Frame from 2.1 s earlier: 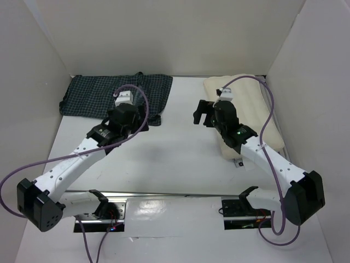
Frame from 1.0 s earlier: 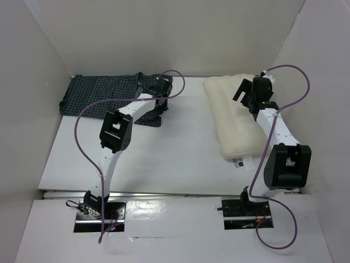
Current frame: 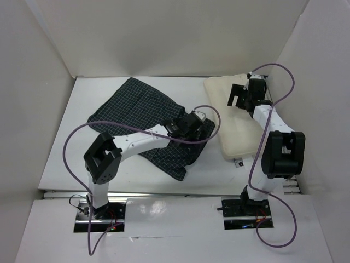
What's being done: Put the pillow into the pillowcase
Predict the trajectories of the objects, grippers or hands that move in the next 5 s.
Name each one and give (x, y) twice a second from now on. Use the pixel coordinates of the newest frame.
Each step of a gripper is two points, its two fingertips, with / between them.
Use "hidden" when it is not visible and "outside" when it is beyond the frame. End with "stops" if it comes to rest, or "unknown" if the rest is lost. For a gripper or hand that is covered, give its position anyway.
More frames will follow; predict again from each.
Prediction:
cream pillow: (243, 116) (243, 116) (243, 118) (241, 122) (239, 128) (238, 131) (236, 134) (226, 144) (212, 156) (210, 156) (204, 156)
dark checked pillowcase: (152, 126) (152, 126) (152, 126) (152, 126) (152, 126) (152, 126) (151, 126) (148, 125) (143, 124) (142, 124) (138, 126)
robot's left gripper: (181, 140)/(197, 148) (151, 116)/(170, 119) (153, 133)/(169, 138) (160, 135)/(164, 136) (158, 136)/(169, 140) (158, 133)/(166, 136) (160, 133)/(160, 133) (158, 117)/(158, 117) (155, 123)/(155, 123) (159, 126)/(159, 126) (156, 127)/(156, 127)
robot's right gripper: (229, 101)/(246, 104) (216, 95)/(232, 95) (220, 97)/(221, 97) (221, 98)/(221, 98) (219, 107)/(219, 107) (219, 109)/(219, 109) (219, 110)/(219, 110) (205, 132)/(205, 132) (191, 150)/(191, 150) (184, 140)/(184, 140) (179, 138)/(179, 138)

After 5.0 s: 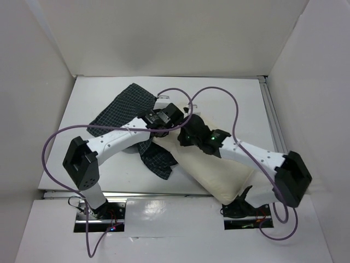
cream pillow: (203, 156) (193, 170) (188, 174) (187, 174) (186, 178) (183, 185) (182, 189) (182, 189) (181, 191) (180, 192) (180, 193)
dark checked pillowcase: (138, 126) (132, 128) (127, 130) (124, 130) (119, 135) (112, 142) (108, 148) (107, 149) (105, 151) (103, 155) (103, 156)
robot's left gripper: (156, 129)/(156, 129) (150, 136)/(150, 136) (149, 140)/(149, 140) (144, 144)/(144, 144) (143, 142)/(143, 142) (141, 141)/(141, 141) (123, 135)/(138, 133) (133, 136)/(147, 137) (137, 143)/(137, 143) (146, 125)/(152, 125) (115, 153)/(133, 150)
robot's right gripper: (179, 137)/(179, 137) (159, 152)/(159, 152) (159, 153)/(173, 145) (178, 124)/(191, 121) (173, 128)/(173, 128) (162, 144)/(162, 144) (163, 145)/(163, 145) (163, 145)/(163, 145) (163, 146)/(163, 146) (159, 149)/(159, 149) (159, 151)/(159, 151)

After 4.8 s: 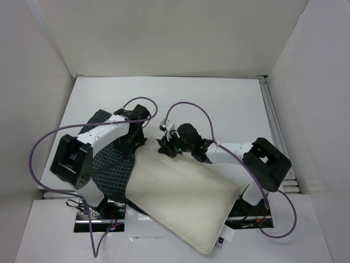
cream pillow: (180, 193) (180, 193) (179, 195) (175, 197) (153, 203) (146, 194) (150, 180) stops
dark checked pillowcase: (103, 156) (103, 156) (123, 151) (131, 144) (138, 134) (142, 124) (142, 118) (141, 118) (140, 118) (139, 118) (136, 117)
robot's left gripper: (118, 149)/(136, 147) (125, 154)/(126, 154) (143, 128)/(143, 128) (152, 125)/(152, 125) (158, 118)/(158, 118) (159, 124)/(162, 124) (146, 117)/(166, 117) (141, 115)/(162, 114) (156, 143)/(174, 143) (158, 143)/(158, 143) (155, 140)/(155, 140)
robot's right gripper: (159, 151)/(159, 151) (159, 151)/(159, 151) (164, 150)/(164, 150) (162, 151)/(162, 151) (155, 164)/(155, 164) (156, 144)/(156, 144) (156, 134)/(160, 129) (170, 130)/(183, 124) (185, 124)/(198, 122) (174, 139)/(185, 132) (169, 138)/(169, 138)

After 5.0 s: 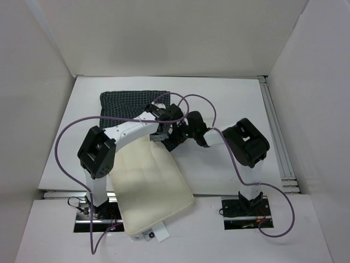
cream pillow: (149, 178) (155, 164) (159, 150) (150, 152) (150, 152) (150, 152) (150, 152) (147, 145) (154, 113) (152, 115) (149, 116)
dark checked pillowcase: (136, 117) (150, 104) (169, 99) (153, 100) (151, 100) (149, 99) (149, 99) (173, 101) (211, 105) (214, 106) (209, 104)
robot's left gripper: (155, 139)/(155, 139) (164, 127)/(164, 127) (176, 122)/(176, 122) (159, 123)/(175, 124) (154, 121)/(170, 120) (160, 122)/(160, 122) (160, 121)/(160, 121) (169, 120)/(169, 120) (183, 115)/(183, 115) (180, 116)/(181, 116) (178, 115)/(178, 115)
robot's right gripper: (169, 138)/(169, 138) (189, 125)/(189, 125) (206, 133)/(206, 133) (201, 119)/(213, 118) (196, 112)/(210, 111) (178, 97)/(190, 97) (173, 93)/(174, 93) (206, 111)/(206, 111) (230, 118)/(237, 124) (205, 109)/(221, 109) (202, 108)/(207, 108)

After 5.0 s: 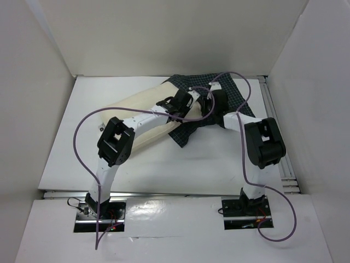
cream pillow: (149, 116) (146, 116) (152, 116) (151, 121) (154, 121) (158, 122) (163, 125) (158, 135) (157, 139) stops
dark checked pillowcase: (209, 104) (206, 104) (210, 108) (215, 114) (219, 115) (223, 117) (225, 117) (227, 121) (225, 118) (222, 116) (219, 114)
robot's left gripper: (178, 115)/(178, 116) (174, 113)/(174, 113) (184, 113)/(184, 113) (187, 120)/(188, 120) (191, 114)/(192, 114) (196, 111)/(196, 111) (202, 112)/(202, 112) (201, 123)/(201, 123) (192, 123)/(203, 126) (158, 116)/(176, 117) (149, 122)/(151, 121)
robot's right gripper: (202, 109)/(207, 108) (205, 106)/(205, 106) (196, 108)/(196, 108) (190, 128)/(200, 127) (198, 133)/(211, 132) (199, 139)/(211, 140) (188, 141)/(188, 141) (173, 162)/(173, 162) (167, 180)/(172, 165) (178, 158)/(191, 146) (173, 147)/(188, 144)

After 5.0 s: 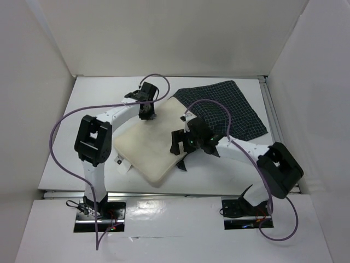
cream pillow: (156, 140) (185, 146) (189, 148) (190, 143) (190, 140) (189, 141) (189, 138) (186, 123) (200, 143) (197, 152) (204, 136)
dark checked pillowcase: (221, 115) (174, 101) (164, 98) (166, 97) (164, 96) (162, 96) (159, 96) (128, 102) (171, 98) (213, 103) (199, 94)
robot's left gripper: (148, 119)/(152, 119) (164, 149)/(166, 149) (116, 147)/(134, 139) (113, 153)/(129, 143) (136, 142)/(152, 137) (151, 133)/(154, 132) (154, 132)/(154, 132) (152, 138)/(152, 138) (167, 132)/(167, 132) (178, 130)/(178, 130) (172, 136)/(172, 136)
robot's right gripper: (171, 150)/(186, 145) (189, 121)/(205, 120) (162, 143)/(174, 129) (164, 136)/(164, 136) (168, 125)/(168, 125) (167, 126)/(167, 126) (163, 125)/(163, 125) (160, 117)/(160, 117) (178, 128)/(178, 128) (187, 129)/(188, 129) (188, 116)/(188, 116)

